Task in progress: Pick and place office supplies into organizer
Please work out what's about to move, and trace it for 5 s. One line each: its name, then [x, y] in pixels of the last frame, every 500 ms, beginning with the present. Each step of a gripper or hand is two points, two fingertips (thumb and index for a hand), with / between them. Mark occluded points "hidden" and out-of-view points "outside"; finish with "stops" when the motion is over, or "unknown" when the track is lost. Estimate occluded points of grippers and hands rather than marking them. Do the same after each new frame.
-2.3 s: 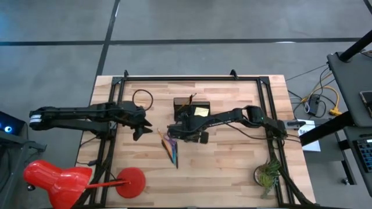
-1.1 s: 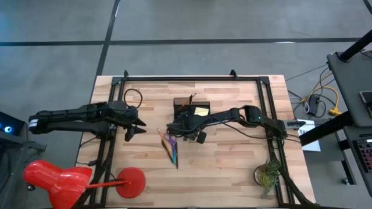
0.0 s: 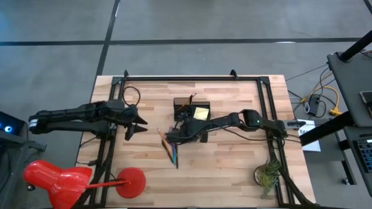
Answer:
purple-handled scissors: [172, 144] [172, 144] [172, 144] [172, 144] [172, 144] [172, 144] [172, 144] [176, 142] [180, 140] [177, 112] [177, 96]
black pen: [177, 155] [177, 155] [177, 155] [177, 155] [177, 155] [177, 155] [177, 155] [183, 154] [189, 154] stops
robot's left gripper: [147, 123]/[147, 129] [148, 122]/[147, 127] [146, 120]/[145, 126] [145, 120]/[145, 126] [145, 121]/[145, 126] [143, 122]/[143, 126] [140, 121]/[139, 125] [140, 121]/[138, 125] [140, 121]/[138, 125] [139, 120]/[137, 125] [133, 116]/[131, 122]
robot's right gripper: [187, 134]/[189, 135] [181, 109]/[182, 109] [179, 109]/[181, 108] [179, 112]/[181, 111] [173, 134]/[176, 132] [167, 134]/[174, 131] [165, 135]/[171, 132] [173, 134]/[177, 131] [176, 134]/[178, 133] [162, 116]/[164, 115] [177, 78]/[179, 78]

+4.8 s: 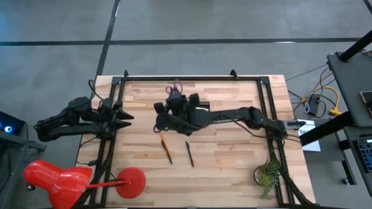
purple-handled scissors: [176, 96] [179, 96] [181, 96] [183, 97] [181, 101] [178, 106] stops
robot's left gripper: [136, 118]/[133, 123] [133, 111]/[132, 117] [138, 111]/[137, 118] [138, 111]/[138, 118] [135, 111]/[134, 117] [132, 110]/[131, 116] [131, 112]/[130, 117] [134, 116]/[133, 120] stops
robot's right gripper: [173, 88]/[175, 87] [182, 71]/[184, 71] [183, 82]/[185, 82] [180, 89]/[184, 89] [172, 104]/[175, 103] [186, 115]/[189, 114] [188, 145]/[191, 142] [184, 151]/[192, 146] [184, 150]/[190, 147] [189, 147]/[189, 147] [176, 118]/[176, 118]

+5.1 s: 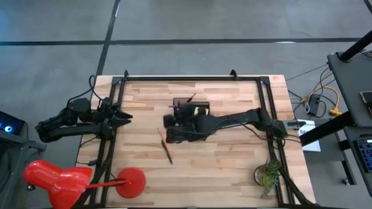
black pen: hidden [160, 105] [152, 102] [152, 102] [152, 102] [155, 102] [158, 103] [157, 102] [154, 101] [164, 100] [181, 97]
hand on the left: outside outside outside outside outside outside outside [30, 146]/[27, 151] [38, 114]/[34, 120] [33, 85]/[29, 91] [19, 69]/[15, 74]
robot's left gripper: [134, 117]/[133, 121] [134, 117]/[133, 122] [136, 119]/[135, 123] [151, 123]/[150, 128] [161, 105]/[161, 105] [162, 102]/[160, 106] [163, 103]/[162, 107] [162, 103]/[161, 107] [158, 103]/[158, 103] [167, 93]/[167, 93] [174, 83]/[174, 84]
robot's right gripper: [179, 107]/[179, 107] [187, 86]/[187, 86] [179, 91]/[179, 91] [184, 80]/[184, 80] [192, 73]/[192, 73] [195, 70]/[197, 67] [197, 66]/[200, 62] stops

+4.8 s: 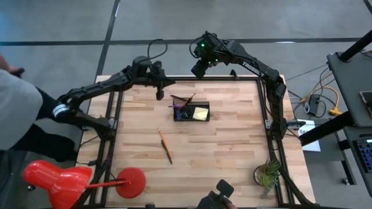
black pen: [181, 98] [182, 96] [182, 96] [182, 96] [180, 97] [176, 98] [172, 99] [160, 106] [154, 111] [157, 108] [161, 105]
robot's left gripper: [174, 81]/[174, 81] [173, 85]/[173, 85] [174, 84]/[175, 86] [175, 91]/[174, 93] [175, 93]/[175, 96] [172, 96]/[172, 96] [167, 98]/[167, 98] [153, 108]/[153, 108] [147, 119]/[147, 119] [148, 116]/[148, 117] [154, 108]/[154, 108]
robot's right gripper: [198, 65]/[200, 63] [202, 67]/[205, 64] [206, 75]/[208, 73] [204, 75]/[206, 73] [204, 74]/[206, 72] [203, 73]/[205, 71] [203, 73]/[205, 71] [195, 76]/[196, 75] [187, 80]/[187, 78] [186, 83]/[186, 81] [180, 100]/[180, 96]

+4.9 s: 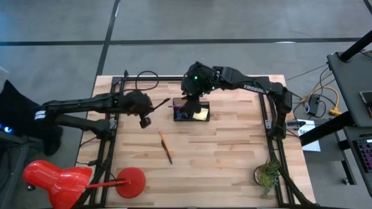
black pen: [160, 105] [162, 105] [167, 107] [168, 107] [169, 106] [171, 106] [171, 106] [171, 106] [175, 101] [185, 96] [189, 97]
robot's left gripper: [153, 109]/[154, 109] [157, 107]/[157, 107] [162, 108]/[162, 108] [163, 108]/[163, 108] [164, 108]/[164, 108] [165, 108]/[165, 108] [166, 108]/[166, 108] [166, 108]/[166, 108] [165, 105]/[165, 108] [159, 105]/[160, 110] [157, 105]/[159, 111]
robot's right gripper: [183, 98]/[183, 95] [176, 104]/[177, 96] [174, 105]/[176, 97] [175, 105]/[176, 98] [175, 104]/[176, 99] [178, 106]/[179, 101] [178, 106]/[179, 101] [178, 105]/[179, 103] [178, 103]/[179, 101] [189, 94]/[190, 92] [195, 98]/[195, 97]

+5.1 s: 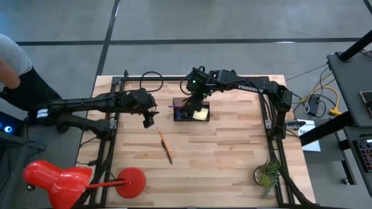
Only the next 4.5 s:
black pen: [167, 152] [167, 152] [167, 152] [167, 152] [167, 152] [173, 148] [178, 145] [178, 137] [183, 97] [178, 88]
orange pencil: [164, 142] [164, 142] [164, 142] [164, 142] [164, 142] [169, 140] [172, 139] stops
robot's left gripper: [157, 105]/[159, 111] [154, 107]/[156, 113] [149, 118]/[150, 124] [146, 129]/[146, 135] [148, 129]/[147, 134] [149, 128]/[148, 133] [152, 126]/[152, 131] [152, 123]/[152, 128] [151, 116]/[151, 121] [151, 110]/[151, 116]
robot's right gripper: [193, 98]/[193, 97] [189, 102]/[191, 99] [181, 123]/[183, 116] [166, 147]/[170, 142] [165, 150]/[170, 145] [172, 148]/[176, 144] [178, 145]/[179, 144] [176, 139]/[176, 138] [180, 97]/[181, 97] [171, 86]/[172, 86]

